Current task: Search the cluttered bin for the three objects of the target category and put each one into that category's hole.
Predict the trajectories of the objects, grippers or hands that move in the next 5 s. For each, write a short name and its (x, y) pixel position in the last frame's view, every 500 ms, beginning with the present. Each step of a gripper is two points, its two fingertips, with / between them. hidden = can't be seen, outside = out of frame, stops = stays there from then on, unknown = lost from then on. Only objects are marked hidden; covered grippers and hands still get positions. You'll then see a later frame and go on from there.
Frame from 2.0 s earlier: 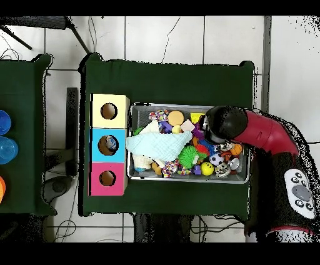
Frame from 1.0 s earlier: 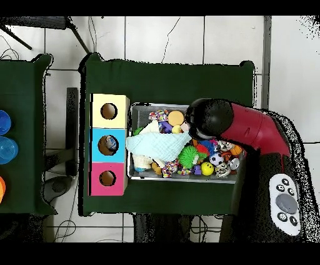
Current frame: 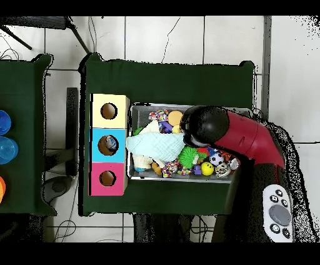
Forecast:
gripper: (198, 126)/(201, 126) (184, 132)/(187, 133) (176, 131)/(179, 132) (172, 132)/(174, 133) (168, 132)/(170, 132) (161, 130)/(163, 131) (152, 129)/(154, 130) (149, 132)/(152, 132) (149, 132)/(151, 132) (147, 130)/(149, 130) (140, 131)/(142, 132)

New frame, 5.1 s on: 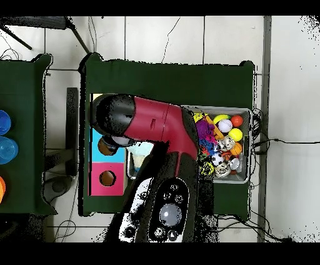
gripper: (139, 131)/(141, 132) (134, 128)/(136, 129) (130, 122)/(132, 123) (126, 117)/(128, 117) (124, 114)/(127, 115) (124, 114)/(126, 114) (124, 113)/(126, 114) (124, 113)/(126, 114) (119, 111)/(131, 116) stops

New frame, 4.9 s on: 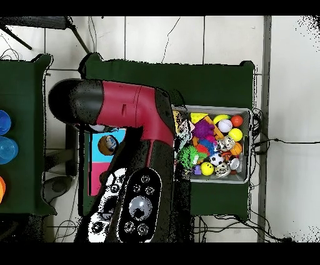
gripper: (119, 111)/(131, 116) (127, 106)/(138, 111) (157, 99)/(167, 105) (183, 96)/(192, 102) (180, 101)/(189, 106) (171, 99)/(180, 104) (166, 98)/(176, 103) (164, 99)/(172, 103) (160, 98)/(169, 102) (150, 103)/(159, 107) (149, 100)/(159, 105)

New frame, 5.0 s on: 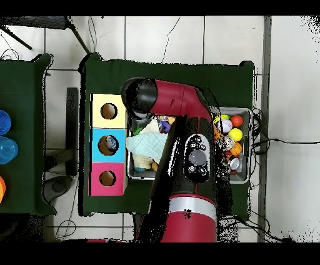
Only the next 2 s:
gripper: (149, 101)/(159, 105) (150, 102)/(159, 106) (152, 98)/(161, 102) (175, 100)/(183, 105) (201, 120)/(210, 125)

